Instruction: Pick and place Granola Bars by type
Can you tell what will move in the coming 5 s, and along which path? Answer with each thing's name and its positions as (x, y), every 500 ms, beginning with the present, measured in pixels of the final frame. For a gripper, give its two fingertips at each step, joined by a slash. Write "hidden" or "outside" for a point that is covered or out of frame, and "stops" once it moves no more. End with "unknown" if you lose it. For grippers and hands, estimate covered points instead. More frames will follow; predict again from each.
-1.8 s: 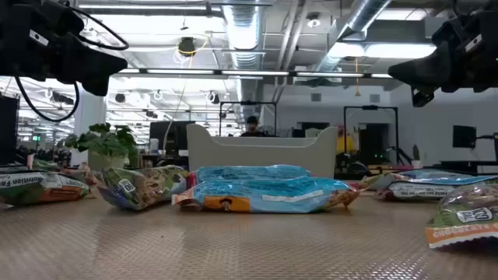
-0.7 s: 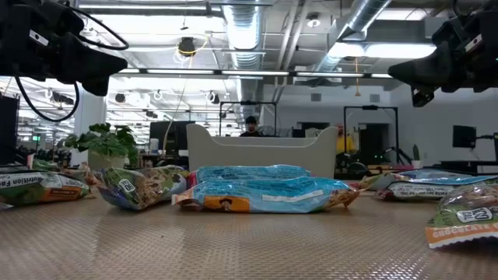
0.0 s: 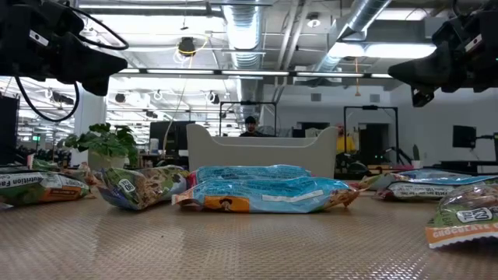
blue granola bar: hidden hidden hidden hidden hidden hidden hidden (118, 169) (152, 137) (191, 66) (224, 61)
robot's left gripper: (126, 66)/(126, 66) (130, 68)/(130, 68) (133, 83)/(133, 83) (159, 105)/(157, 106) (138, 140)/(130, 146) (133, 168)/(123, 175) (131, 176)/(119, 181) (129, 178)/(127, 179) (165, 145)/(164, 145) (201, 52)/(201, 52) (226, 48)/(226, 48)

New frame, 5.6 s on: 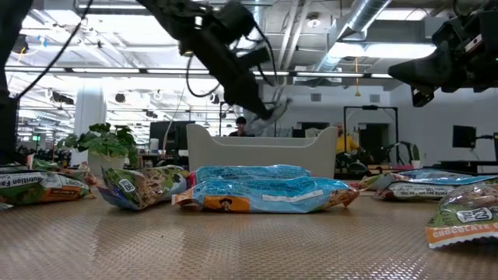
green granola bar: (62, 173) (62, 173) (62, 173) (62, 173) (62, 173) (62, 173) (61, 174) (57, 174) (61, 171) (101, 138) (186, 45)
robot's left gripper: (267, 117)/(267, 118) (258, 135)/(259, 137) (264, 124)/(263, 126) (216, 95)/(209, 95) (107, 137)/(88, 142) (76, 147)/(53, 151) (74, 162)/(49, 166) (62, 177)/(35, 180) (63, 181)/(45, 183) (125, 138)/(117, 140) (210, 16)/(207, 16)

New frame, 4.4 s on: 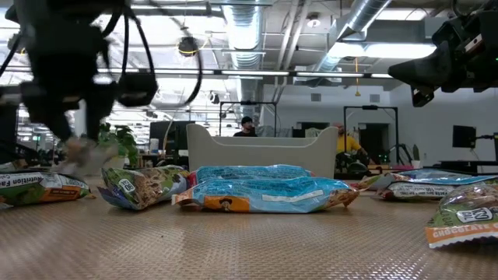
green granola bar: (84, 157) (169, 64) (212, 39) (237, 87) (262, 136) hidden hidden hidden hidden hidden hidden
robot's left gripper: (97, 161)/(89, 162) (203, 30)/(200, 30) (224, 27)/(223, 27) (274, 88)/(273, 89) (268, 138)/(267, 140) (269, 136)/(265, 141) (254, 107)/(250, 110) (136, 96)/(129, 96) (25, 127)/(20, 127) outside outside

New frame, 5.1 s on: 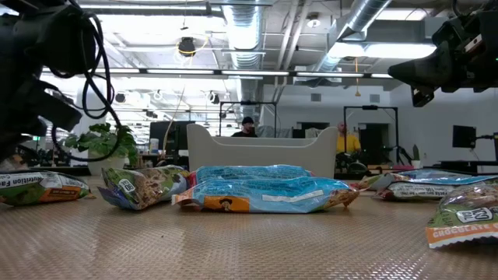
green and white granola bar: (7, 168) (13, 170) (77, 131) (146, 91) (209, 71) (254, 105) hidden hidden hidden hidden hidden
robot's left gripper: outside outside (93, 128)/(92, 127) (182, 38)/(181, 37) (223, 63)/(223, 63) (263, 103)/(262, 103) (263, 123)/(262, 125) (263, 121)/(260, 125) (241, 71)/(236, 70) (126, 56)/(110, 44) outside

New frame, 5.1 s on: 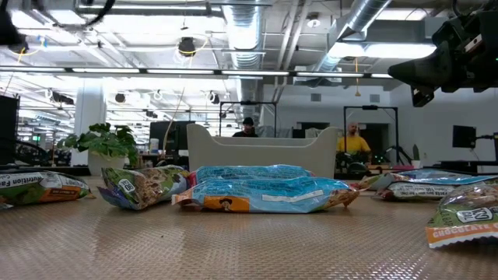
green and orange granola bar: (37, 188) (37, 188) (36, 189) (33, 189) (40, 157) (110, 27) (233, 15) (240, 60) (248, 105) hidden hidden
robot's left gripper: outside (28, 146)/(24, 135) (29, 152)/(36, 131) outside/(13, 203) (19, 188)/(20, 187) outside (252, 18)/(253, 15) (251, 100)/(251, 101) (253, 112)/(252, 113) (253, 112)/(250, 115) (251, 95)/(251, 91)

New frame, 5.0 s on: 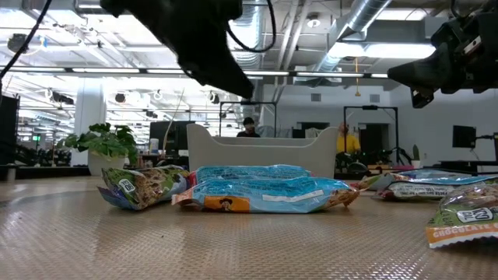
green and purple granola bar: (144, 187) (144, 187) (144, 187) (144, 187) (142, 187) (165, 156) (194, 119) (223, 81) (242, 96) (253, 106) hidden
robot's left gripper: (251, 95)/(251, 91) (186, 109)/(196, 91) (162, 148)/(173, 137) (162, 185)/(174, 175) (155, 188)/(164, 182) (149, 176)/(150, 175) (199, 75)/(199, 74) (225, 79)/(225, 79) (242, 86)/(242, 86) (252, 112)/(252, 112) (252, 109)/(249, 116)

